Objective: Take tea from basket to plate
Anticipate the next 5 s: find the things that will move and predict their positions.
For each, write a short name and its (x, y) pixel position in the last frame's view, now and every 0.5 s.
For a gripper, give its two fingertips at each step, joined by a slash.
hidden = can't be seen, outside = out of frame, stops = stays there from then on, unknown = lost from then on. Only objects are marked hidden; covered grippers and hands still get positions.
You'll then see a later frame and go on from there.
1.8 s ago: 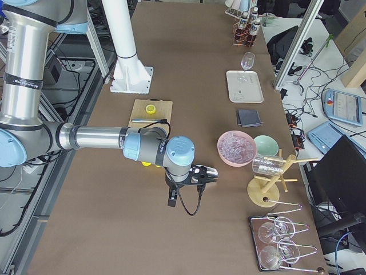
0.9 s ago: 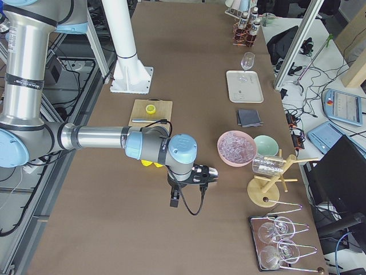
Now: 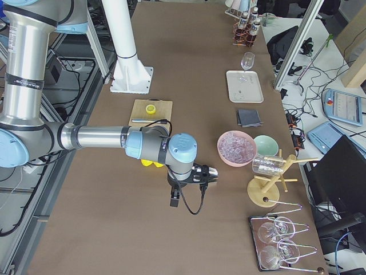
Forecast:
robot's left gripper: outside outside outside outside outside outside outside outside outside outside/(250, 0) outside
robot's right gripper: (177, 182)/(174, 202) (180, 175)/(178, 195) (196, 156)/(195, 175) (207, 134)/(206, 151) (208, 123)/(208, 138) (210, 118)/(209, 133) (209, 114)/(208, 129) (211, 109)/(209, 124) (210, 106)/(208, 121) stops

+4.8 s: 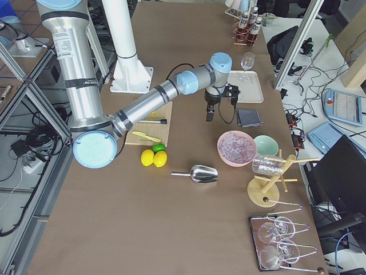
copper wire basket: (245, 28) (245, 22) (242, 19) (234, 21) (227, 24) (218, 32) (209, 42) (201, 50) (196, 57) (196, 63) (196, 65)
tea bottle: (254, 31) (255, 24) (252, 22) (245, 26) (237, 30) (229, 39) (219, 51) hidden hidden (202, 77) (203, 77)
tea bottle: (242, 26) (242, 20) (238, 17) (231, 20) (224, 23) (215, 32) (205, 43) (197, 52) (190, 59) (189, 64) (190, 68)
tea bottle: (252, 21) (251, 14) (248, 11) (240, 15) (233, 19) (225, 28) (218, 41) (211, 48) (205, 55) (203, 60) hidden
robot's left gripper: outside outside outside outside outside (228, 3)/(225, 4) (219, 18)/(216, 18) (209, 27)/(206, 27) (204, 33)/(201, 34) (202, 36)/(198, 36) (202, 38)/(199, 38)
robot's right gripper: (209, 106)/(208, 121) (208, 104)/(207, 119) (208, 103)/(207, 118) (208, 103)/(207, 118) (208, 103)/(207, 118) (208, 103)/(207, 118) (208, 103)/(207, 118) (208, 103)/(207, 118) (208, 103)/(207, 117) (208, 102)/(207, 117) (209, 95)/(208, 109)

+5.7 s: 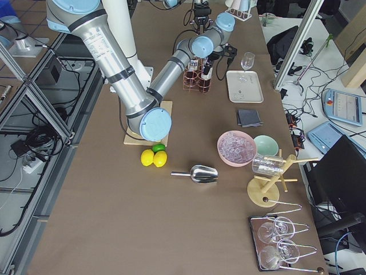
copper wire basket: (197, 68) (197, 68) (197, 68) (197, 68) (197, 68) (197, 68) (197, 67) (198, 67) (202, 63) (203, 56) (203, 48)
tea bottle: (206, 78) (205, 77) (205, 77) (204, 77) (204, 76) (206, 73) (209, 66) (212, 59) (228, 62) (238, 72) (243, 83)
tea bottle: (192, 72) (191, 71) (191, 71) (191, 71) (191, 71) (191, 71) (192, 70) (192, 68) (196, 64) (198, 57) (199, 48)
tea bottle: hidden hidden hidden hidden hidden hidden hidden (205, 62) (209, 59) (211, 52) (211, 44)
robot's left gripper: (203, 40)/(200, 40) (203, 40)/(200, 40) (203, 40)/(200, 40) (204, 40)/(200, 40) (204, 40)/(200, 40) (204, 40)/(200, 40) (204, 40)/(200, 40) (204, 40)/(200, 40) (206, 37)/(203, 37) (210, 29)/(207, 30) (209, 19)/(206, 20)
robot's right gripper: (211, 64)/(206, 76) (207, 54)/(201, 64) (209, 55)/(204, 63) (210, 57)/(205, 64) (208, 59)/(204, 64) (207, 61)/(205, 64) (208, 53)/(205, 56) (214, 40)/(211, 44) (229, 42)/(226, 46) (245, 58)/(242, 62) (246, 68)/(244, 72)

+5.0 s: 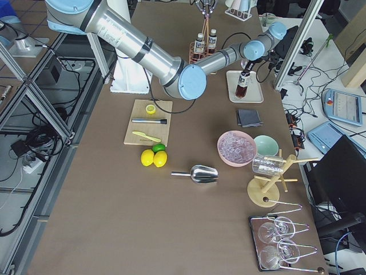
copper wire basket: (202, 48) (212, 37) (221, 25) (229, 16) (235, 13) (240, 16) (244, 19) (246, 22) (245, 24) (244, 26) (244, 27)
tea bottle: (198, 49) (208, 37) (217, 26) (225, 17) (231, 13) (237, 14) (241, 16) (242, 20) (241, 22) (240, 24) (239, 25)
tea bottle: (211, 44) (218, 32) (224, 20) (232, 11) (243, 9) (247, 11) (251, 13) (253, 16) (252, 18) (251, 20) (250, 21)
robot's left gripper: (209, 20)/(206, 20) (212, 8)/(209, 9) outside outside outside outside outside outside outside outside outside
robot's right gripper: (246, 68)/(244, 72) (246, 69)/(244, 73) (245, 69)/(244, 73) (246, 64)/(243, 72) (238, 60)/(234, 72) (218, 91)/(216, 105) (194, 142)/(194, 158) (176, 178)/(174, 198) (176, 185)/(172, 206) (175, 187)/(171, 208) (175, 187)/(170, 208)

